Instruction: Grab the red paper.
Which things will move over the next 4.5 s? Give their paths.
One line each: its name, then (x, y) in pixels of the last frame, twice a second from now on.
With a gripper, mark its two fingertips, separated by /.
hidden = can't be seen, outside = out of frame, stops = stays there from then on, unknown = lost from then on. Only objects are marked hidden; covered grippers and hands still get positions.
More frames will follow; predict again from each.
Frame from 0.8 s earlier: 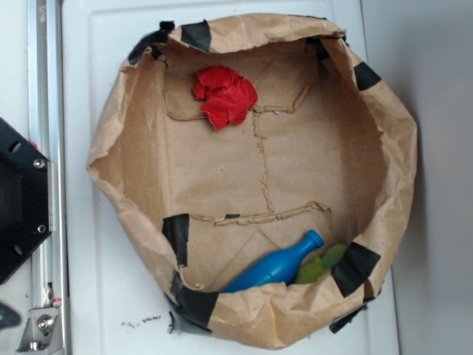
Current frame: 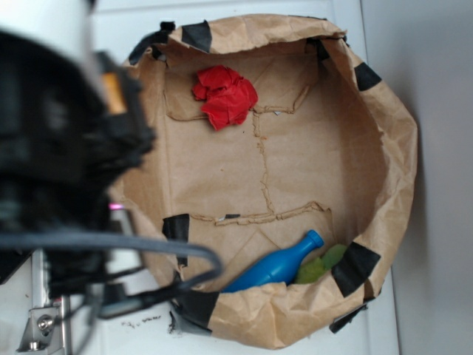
black robot gripper: (142, 137)/(117, 206) (203, 134)/(202, 198) (227, 100)/(238, 159) (229, 81)/(244, 138) (223, 78)/(238, 135) (220, 77)/(235, 133) (218, 81)/(230, 134) (215, 86)/(224, 134) (214, 96)/(221, 127) (210, 93)/(216, 116)

